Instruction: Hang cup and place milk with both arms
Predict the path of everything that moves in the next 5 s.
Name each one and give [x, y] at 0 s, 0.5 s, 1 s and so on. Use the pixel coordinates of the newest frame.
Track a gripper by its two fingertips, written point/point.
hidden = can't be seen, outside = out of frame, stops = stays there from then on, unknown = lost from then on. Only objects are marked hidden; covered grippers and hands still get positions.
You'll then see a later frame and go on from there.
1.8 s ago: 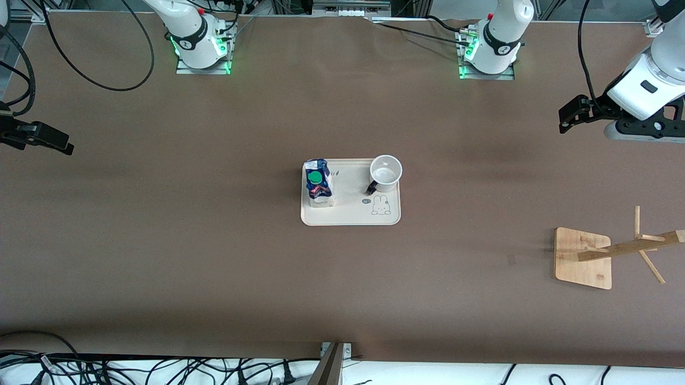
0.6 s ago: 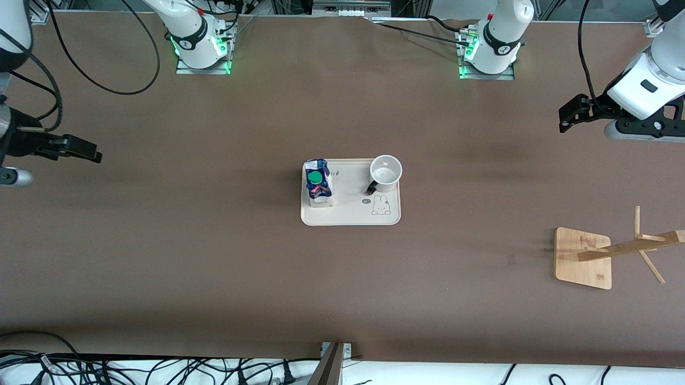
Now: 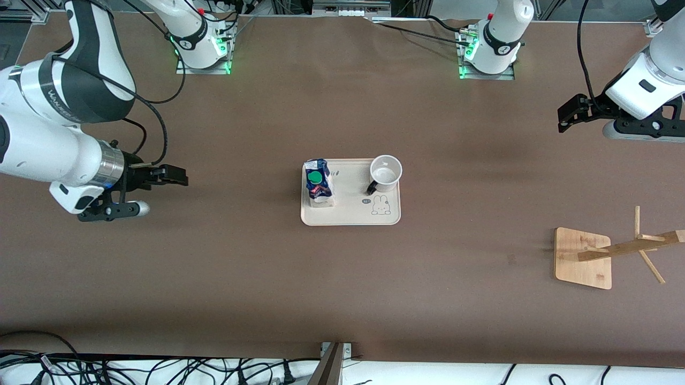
robot's right gripper: [150, 186]/[184, 182] [176, 193]/[207, 193] [243, 186]/[275, 183] [262, 186]/[295, 181] [280, 182]/[312, 176] [299, 178]/[330, 171] [299, 185]/[329, 179] [299, 186]/[329, 180] [299, 184]/[329, 178] [297, 180]/[327, 174] [306, 179]/[320, 176]

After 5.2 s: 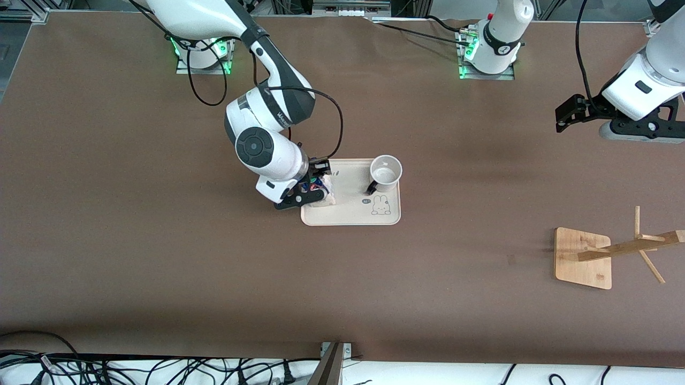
blue and white milk carton: [318, 183] [318, 183] [318, 182] [317, 175] [231, 177] [169, 180] [145, 174] [143, 175] [141, 175] [143, 178] [147, 181]
robot's left gripper: [559, 129]/[602, 132] [559, 129]/[602, 132] [559, 129]/[602, 132] [559, 129]/[602, 132] [559, 129]/[602, 132] [558, 129]/[601, 132] [557, 128]/[600, 131] [542, 124]/[584, 128] [475, 130]/[510, 148] [400, 156]/[427, 177] [378, 162]/[399, 182]
robot's right gripper: [306, 179]/[320, 176] [309, 177]/[321, 174] [312, 176]/[323, 173] [310, 159]/[322, 157] [212, 158]/[227, 158] [153, 164]/[167, 164] [120, 164]/[133, 165] [123, 165]/[136, 167] [122, 168]/[135, 169] [127, 171]/[139, 171] [132, 176]/[144, 176]

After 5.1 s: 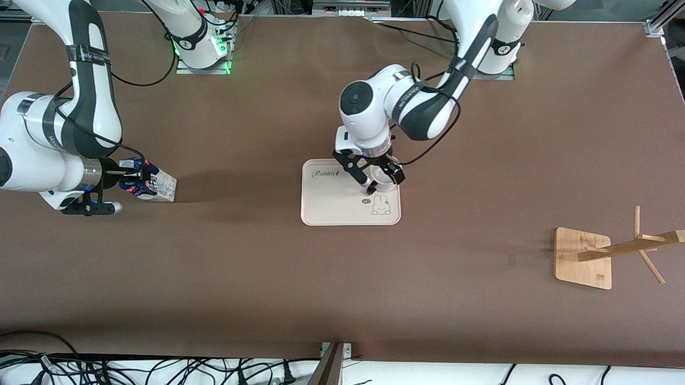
white smiley mug with black handle: [385, 173] [385, 173] [385, 173] [385, 173] [387, 177] [426, 190] [512, 203] [575, 202] [609, 206] [617, 211] [626, 215]
robot's left gripper: [375, 161]/[395, 181] [370, 159]/[388, 178] [369, 157]/[385, 175] [373, 164]/[380, 171] [367, 167]/[368, 169] [406, 179]/[408, 180] [500, 194]/[503, 194] [562, 192]/[565, 192] [608, 197]/[610, 197] [598, 209]/[600, 209] [614, 211]/[616, 210]
robot's right gripper: [134, 176]/[146, 176] [139, 179]/[151, 179] [137, 180]/[159, 180] [120, 178]/[150, 176] [61, 165]/[98, 160] [14, 161]/[60, 157] outside/[36, 155] [4, 162]/[54, 157] outside/[35, 154] outside/[26, 142] outside/[37, 137]

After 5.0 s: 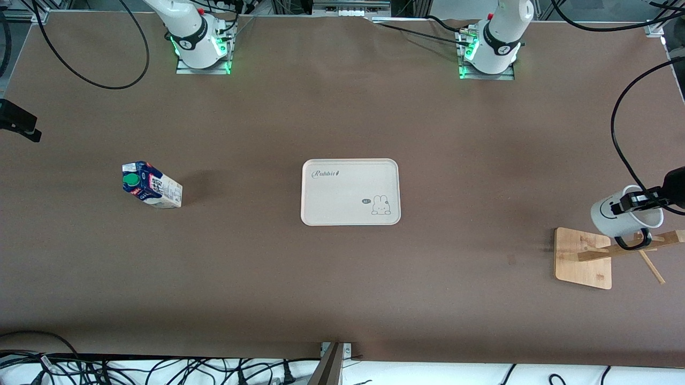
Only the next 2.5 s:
white smiley mug with black handle: [625, 215] [633, 226] [632, 251] [626, 235] [627, 243] [628, 248]
robot's left gripper: [614, 211]/[616, 210] [625, 211]/[628, 211] [615, 211]/[634, 208] [555, 187]/[596, 191] [540, 170]/[582, 176] [572, 154]/[614, 156]
robot's right gripper: outside/[37, 138] outside/[46, 137] outside/[48, 138] outside/[47, 134] stops

